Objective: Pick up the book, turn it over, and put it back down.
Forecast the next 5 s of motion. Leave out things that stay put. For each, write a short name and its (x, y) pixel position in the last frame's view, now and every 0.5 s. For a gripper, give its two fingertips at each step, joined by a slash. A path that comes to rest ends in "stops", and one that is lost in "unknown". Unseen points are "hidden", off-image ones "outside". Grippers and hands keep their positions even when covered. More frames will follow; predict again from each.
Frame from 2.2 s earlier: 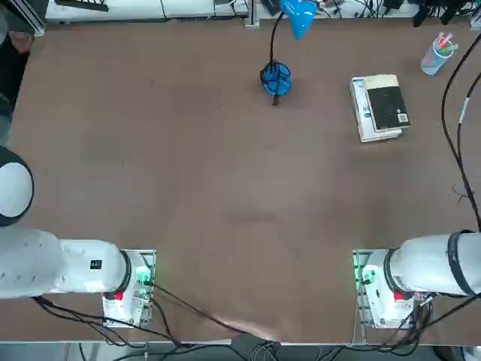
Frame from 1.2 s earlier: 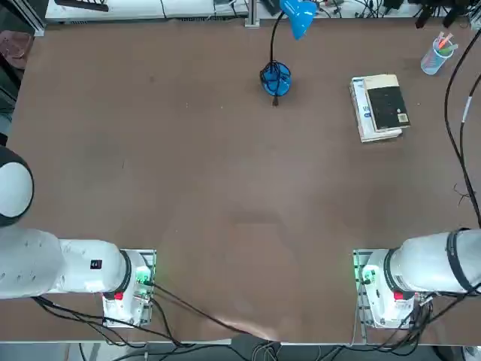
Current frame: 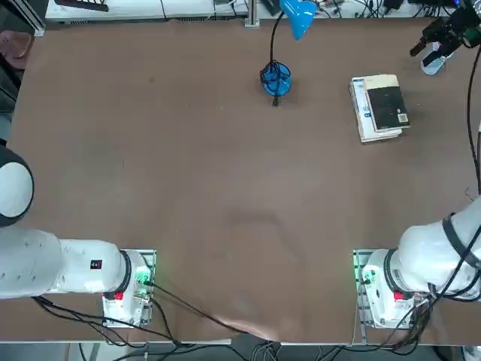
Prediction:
right gripper: (411, 54)/(425, 65) (414, 68)/(422, 82) (411, 83)/(415, 99) (404, 92)/(407, 108) (403, 92)/(405, 108) (404, 90)/(405, 106) (404, 91)/(404, 107) (403, 91)/(404, 108) (402, 93)/(403, 107) (401, 96)/(402, 105) (403, 93)/(404, 98)

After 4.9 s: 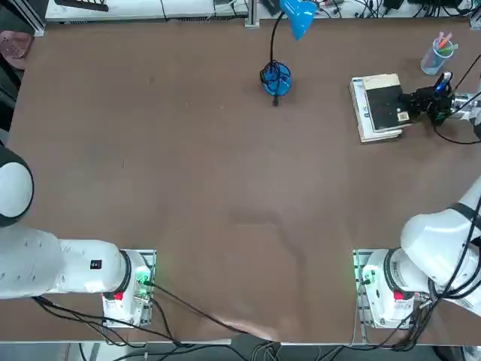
black and cream book: (387, 102) (398, 91) (419, 74) (426, 59) (433, 44) (429, 44) hidden (378, 68) (378, 81) (377, 90) (375, 94)
right gripper: (400, 98)/(401, 103) (412, 80)/(413, 84) (430, 56)/(432, 59) (433, 38)/(436, 41) (437, 20)/(439, 23) (417, 25)/(415, 27) (389, 36)/(386, 38) (372, 62)/(370, 65) (370, 77)/(368, 80) (368, 87)/(366, 90) (367, 93)/(365, 96)

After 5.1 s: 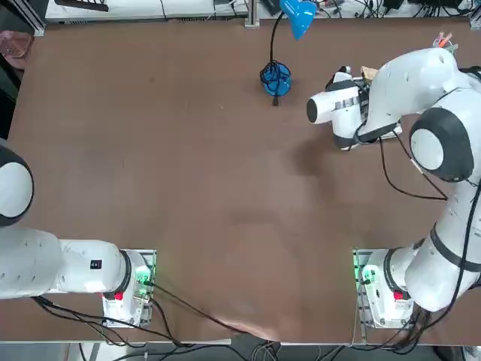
right gripper: (367, 94)/(365, 97) (366, 96)/(363, 99) (365, 96)/(363, 99) (366, 96)/(362, 101) (369, 93)/(361, 102) (373, 91)/(361, 102) (379, 91)/(364, 102) (382, 92)/(364, 101) (383, 93)/(364, 100) (384, 93)/(364, 98) (384, 89)/(363, 92)

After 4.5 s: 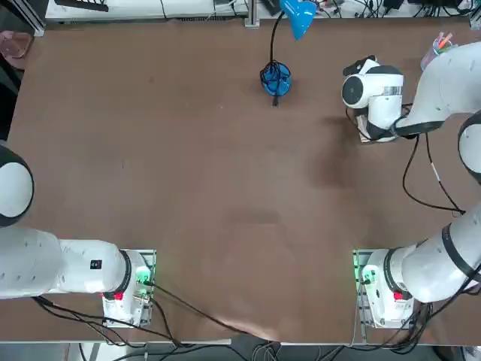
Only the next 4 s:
right gripper: (384, 93)/(364, 98) (384, 89)/(363, 92) (385, 82)/(362, 84) (389, 69)/(364, 70) (396, 55)/(370, 57) (407, 41)/(381, 46) (424, 23)/(397, 23) (443, 18)/(414, 17) (450, 24)/(420, 25)

